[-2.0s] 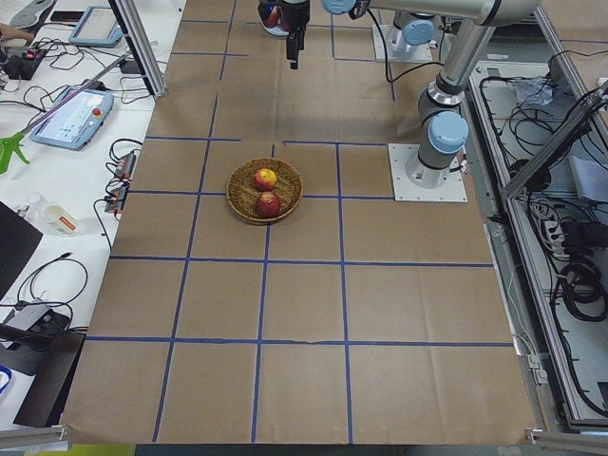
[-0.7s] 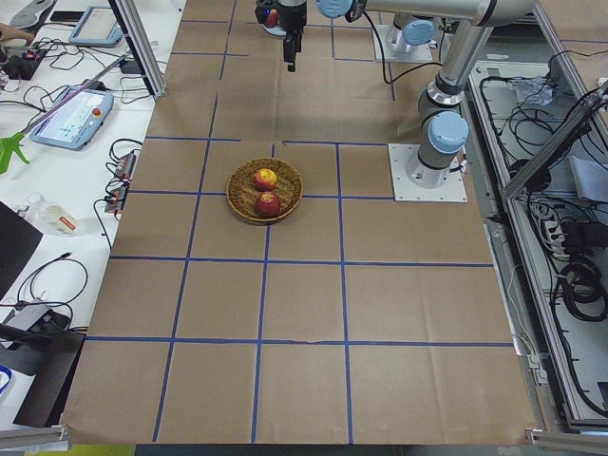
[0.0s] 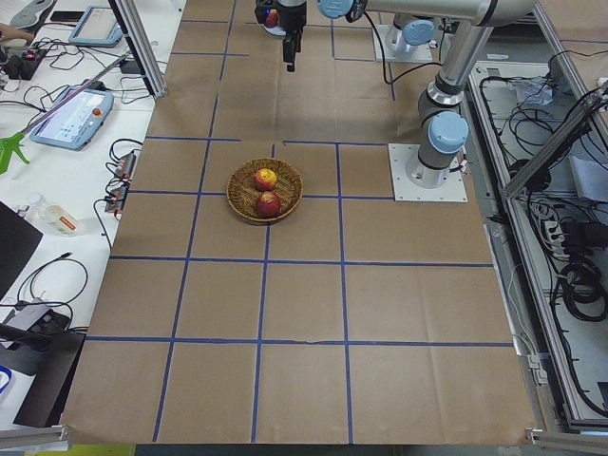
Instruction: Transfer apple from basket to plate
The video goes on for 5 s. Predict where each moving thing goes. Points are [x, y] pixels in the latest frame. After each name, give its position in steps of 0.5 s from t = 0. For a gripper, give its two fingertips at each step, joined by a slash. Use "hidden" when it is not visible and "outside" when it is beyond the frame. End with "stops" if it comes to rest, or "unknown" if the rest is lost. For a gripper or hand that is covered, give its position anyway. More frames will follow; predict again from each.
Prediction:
red-yellow apple: [265, 180] [265, 180] [265, 180] [265, 180] [265, 180] [265, 180] [266, 180] [266, 174] [264, 153] [263, 133] [270, 107]
robot's left gripper: [291, 72]/[297, 54] [287, 90]/[297, 72] [276, 133]/[290, 116] [265, 162]/[280, 144] [251, 173]/[268, 157] [249, 182]/[267, 166] [254, 188]/[271, 171] [259, 189]/[274, 172] [261, 187]/[271, 176] [255, 151]/[264, 141] [268, 109]/[274, 100]

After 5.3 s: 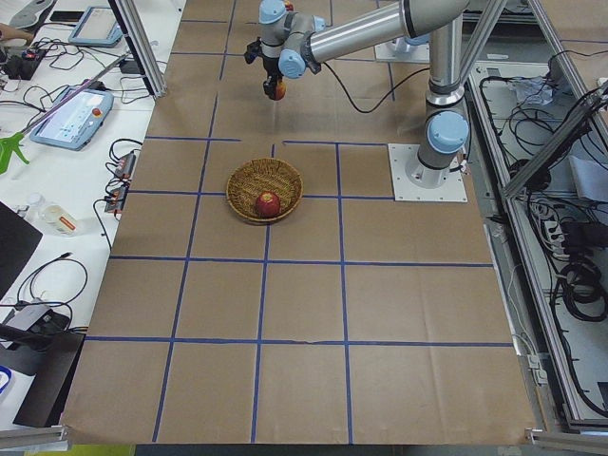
robot's left gripper: [273, 100]/[278, 91] [271, 91]/[276, 83] [269, 93]/[275, 85] [270, 95]/[275, 87] [270, 96]/[276, 88] [271, 100]/[279, 88] [268, 93]/[277, 80] [274, 72]/[283, 57] [295, 69]/[299, 51] [296, 78]/[298, 59] [295, 82]/[296, 63]
robot's right gripper: outside outside outside outside outside outside outside outside outside outside [281, 21]/[283, 7]

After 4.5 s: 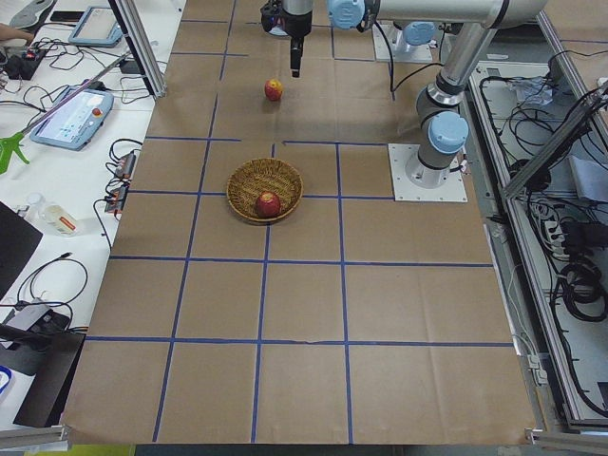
robot's right gripper: outside [282, 19]/[284, 5] [271, 56]/[274, 42] [266, 79]/[268, 65] [269, 95]/[270, 81] [274, 101]/[274, 86] [273, 100]/[274, 87] [268, 88]/[268, 79] [263, 50]/[264, 41] [271, 9]/[271, 1] outside

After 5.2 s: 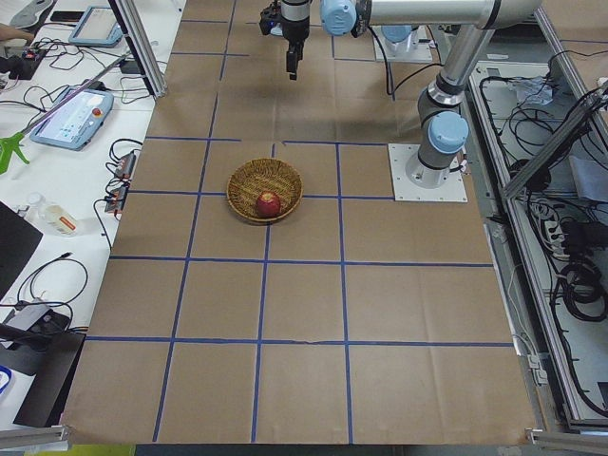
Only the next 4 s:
robot's right gripper: outside [286, 5]/outside [283, 10]/[282, 4] [282, 9]/[281, 1] outside outside outside outside outside

